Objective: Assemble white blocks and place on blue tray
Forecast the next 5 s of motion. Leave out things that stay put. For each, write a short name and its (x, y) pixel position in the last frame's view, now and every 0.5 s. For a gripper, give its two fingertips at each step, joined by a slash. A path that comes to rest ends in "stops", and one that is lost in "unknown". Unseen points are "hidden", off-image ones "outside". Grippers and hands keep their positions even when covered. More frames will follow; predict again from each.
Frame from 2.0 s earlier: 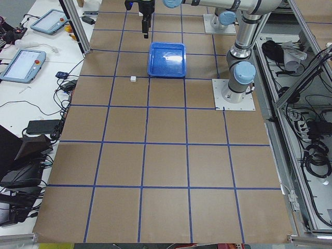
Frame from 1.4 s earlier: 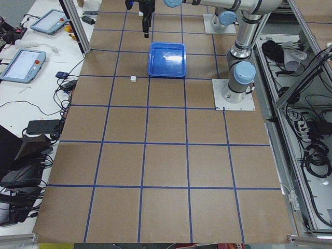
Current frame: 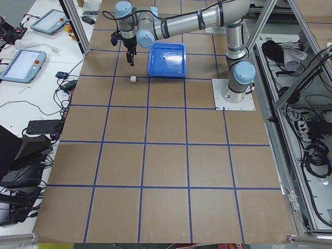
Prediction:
white block: (133, 79) (133, 79) (133, 79) (133, 79) (133, 79) (132, 77) (131, 75) (135, 67) (150, 58) (161, 57) (167, 58)
robot's left gripper: (133, 66)/(135, 56) (133, 74)/(135, 64) (131, 79)/(133, 69) (132, 82)/(135, 72) (133, 84)/(135, 75) (133, 84)/(134, 77) (132, 81)/(133, 78) (133, 71)/(134, 68) (150, 58)/(151, 55) (162, 60)/(163, 56) (167, 60)/(167, 57)
robot's right gripper: outside outside outside outside outside outside outside (151, 0)/outside (147, 3)/(137, 2) (146, 5)/(136, 4) (147, 8)/(137, 8)

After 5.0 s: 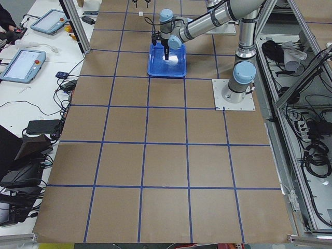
robot's left gripper: (167, 60)/(167, 57) (168, 61)/(168, 58) (168, 63)/(168, 59) (166, 63)/(166, 55) (157, 59)/(158, 50) (151, 57)/(152, 47) (149, 51)/(151, 40) stops
robot's right gripper: (147, 8)/(137, 8) (145, 10)/(136, 10) (146, 10)/(137, 11) (147, 12)/(138, 12) (146, 13)/(139, 13) (144, 13)/(141, 14) (141, 12)/(137, 12) (138, 15)/(133, 15) (144, 25)/(140, 25) (150, 35)/(146, 34) (159, 41)/(155, 41)

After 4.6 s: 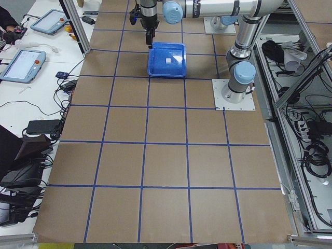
white block: hidden (161, 45) (163, 47) (167, 51) (167, 53) (168, 56) stops
robot's left gripper: (151, 49)/(153, 38) (151, 50)/(153, 39) (150, 50)/(153, 40) (151, 51)/(153, 40) (151, 51)/(153, 40) (151, 51)/(153, 40) (151, 51)/(153, 40) (151, 51)/(153, 40) (151, 51)/(153, 41) (153, 53)/(154, 42) (157, 59)/(158, 48)
robot's right gripper: (152, 36)/(148, 35) (162, 43)/(157, 43) (168, 48)/(163, 48) (169, 51)/(165, 51) (170, 54)/(166, 54) (170, 56)/(165, 56) (170, 56)/(165, 56) (170, 56)/(165, 56) (170, 57)/(165, 57) (171, 56)/(164, 56) (168, 47)/(157, 46)

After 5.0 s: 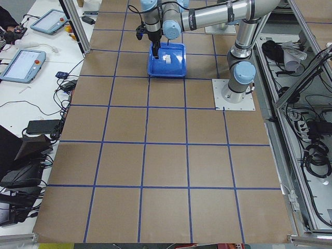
robot's left gripper: (157, 59)/(159, 49) (164, 63)/(165, 53) (167, 67)/(168, 57) (167, 69)/(168, 60) (166, 69)/(166, 65) (167, 66)/(167, 66) (168, 64)/(168, 64) stops
robot's right gripper: (167, 46)/(156, 45) (157, 33)/(148, 29) (151, 15)/(145, 11) (150, 6)/(146, 2) (153, 4)/outside outside outside stops

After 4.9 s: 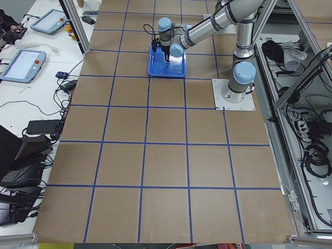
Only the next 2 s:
robot's left gripper: (168, 62)/(168, 62) (162, 60)/(162, 60) (155, 58)/(155, 55) (152, 52)/(152, 42) (154, 42)/(154, 31)

